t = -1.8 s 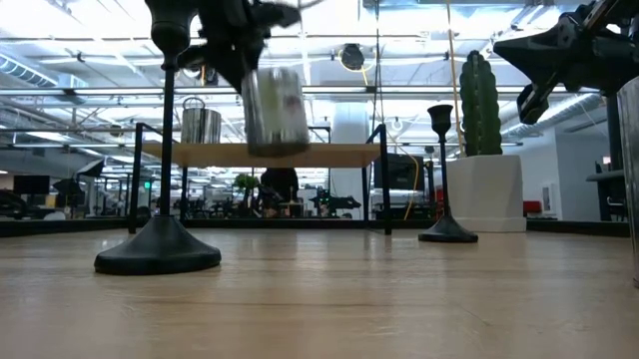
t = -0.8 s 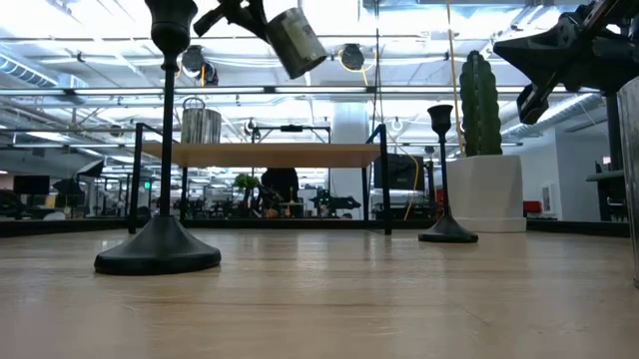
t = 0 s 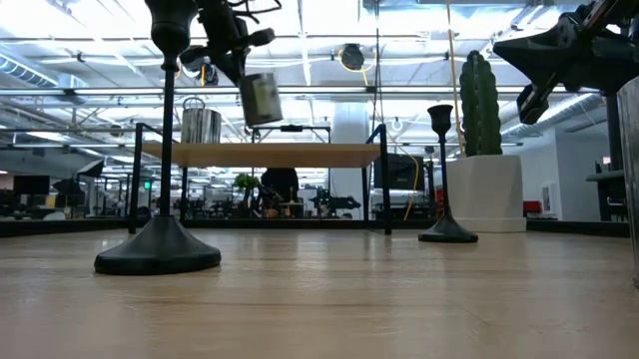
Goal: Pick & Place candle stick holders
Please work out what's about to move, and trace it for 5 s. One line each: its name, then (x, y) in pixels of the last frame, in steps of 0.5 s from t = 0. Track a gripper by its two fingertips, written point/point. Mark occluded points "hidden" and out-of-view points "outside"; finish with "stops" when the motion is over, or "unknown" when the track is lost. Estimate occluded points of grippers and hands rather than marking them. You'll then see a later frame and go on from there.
metal can with paper label: (261, 99) (255, 115) (245, 118) (244, 122) (244, 127) stops
robot's left gripper: (244, 88)/(244, 88) (243, 103)/(243, 103) (233, 106)/(233, 106) (236, 116)/(236, 116) (233, 117)/(233, 117) (233, 117)/(234, 117) (232, 117)/(233, 117) (227, 116)/(234, 117) (228, 101)/(238, 100) (251, 59)/(260, 53) (262, 31)/(270, 21)

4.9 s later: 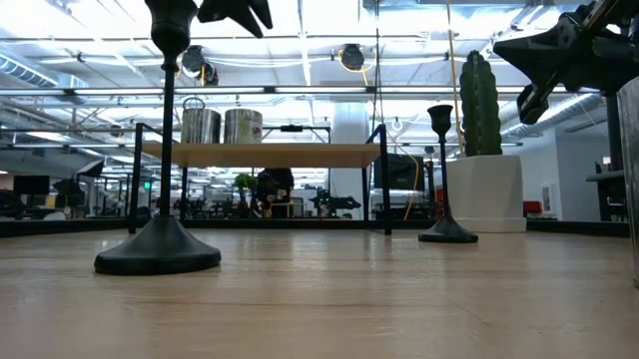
robot's left gripper: (262, 36)/(270, 27) (260, 4)/outside (232, 25)/(237, 12) (193, 47)/(190, 28) (158, 67)/(150, 47) (156, 71)/(147, 52) (156, 74)/(147, 55) (155, 76)/(145, 58) (153, 78)/(144, 59) (153, 78)/(144, 59) (150, 86)/(141, 69)
robot's right gripper: (495, 53)/(495, 54) (502, 21)/(502, 21) outside outside outside outside outside (595, 14)/(595, 14) (604, 31)/(602, 35) outside outside

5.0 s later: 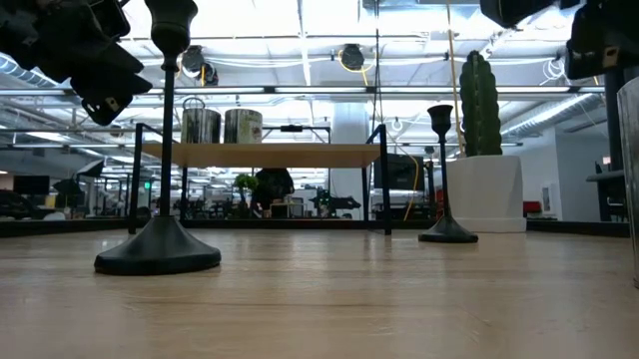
plain shiny metal can: (632, 182) (632, 182) (632, 182) (632, 182) (632, 182) (632, 182) (632, 182) (632, 182) (556, 141) (461, 91) (366, 40)
robot's left gripper: (150, 86)/(141, 69) (150, 87)/(141, 69) (150, 87)/(140, 70) (150, 87)/(141, 70) (150, 87)/(141, 70) (150, 87)/(141, 70) (150, 87)/(141, 70) (150, 87)/(141, 70) (150, 87)/(141, 70) (154, 74)/(147, 54) (162, 45)/(154, 22)
robot's right gripper: outside (621, 19)/(619, 64) outside outside outside outside outside outside outside (611, 82)/(611, 82) (386, 45)/(386, 45)

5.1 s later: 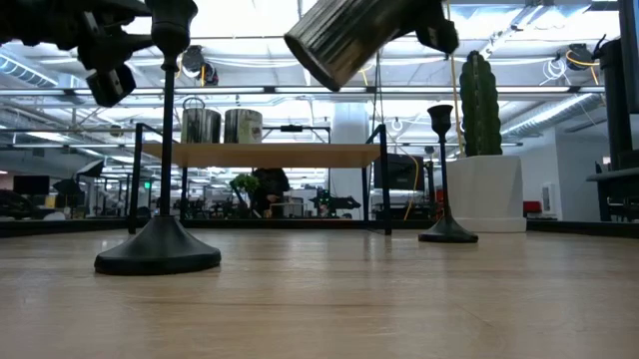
plain shiny metal can: (347, 30) (323, 42) (300, 55) (276, 67) (271, 65) (273, 61) (290, 73) (275, 62) (260, 52) (247, 44) (244, 41)
robot's left gripper: (163, 37)/(156, 13) (176, 6)/outside (218, 25)/(211, 9) (231, 51)/(227, 32) (241, 80)/(230, 32) (268, 73)/(260, 24) (280, 90)/(274, 44) (282, 84)/(276, 34) (294, 76)/(288, 7) (287, 81)/(283, 12) (284, 83)/(285, 20)
robot's right gripper: (373, 43)/(373, 43) (336, 56)/(336, 56) (320, 81)/(320, 81) (314, 84)/(314, 84) (310, 83)/(310, 83) (308, 76)/(308, 76) (312, 80)/(312, 80) (311, 74)/(311, 75) (286, 56)/(286, 56) (279, 50)/(279, 50) (279, 49)/(279, 51)

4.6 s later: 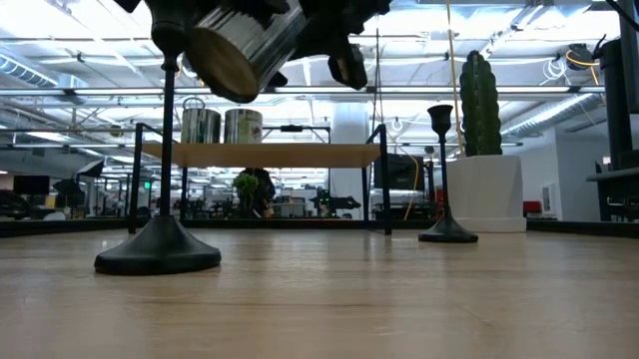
plain shiny metal can: (245, 43) (244, 41) (226, 47) (209, 52) (197, 61) (200, 82) (200, 105) (209, 115) (210, 118) stops
robot's left gripper: (284, 85)/(283, 18) (280, 85)/(280, 23) (230, 107)/(231, 59) (214, 68)/(231, 38) (204, 61)/(233, 47) (206, 85)/(237, 71) (203, 108)/(236, 95) (204, 117)/(240, 108) (207, 121)/(242, 113) (208, 117)/(243, 108) (209, 102)/(244, 94)
robot's right gripper: (279, 51)/(279, 51) (277, 46)/(279, 51) (271, 28)/(277, 47) (293, 33)/(297, 49) outside outside outside stops

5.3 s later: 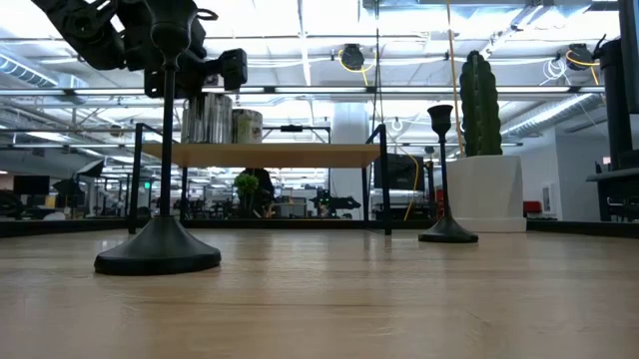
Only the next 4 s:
robot's left gripper: (206, 93)/(242, 86) (197, 65)/(232, 57) (194, 33)/(227, 17) outside outside outside outside (158, 31)/outside (155, 45)/outside
robot's right gripper: outside outside outside (461, 22)/(460, 34) (483, 30)/(481, 42) (487, 38)/(485, 50) (491, 33)/(488, 45) stops

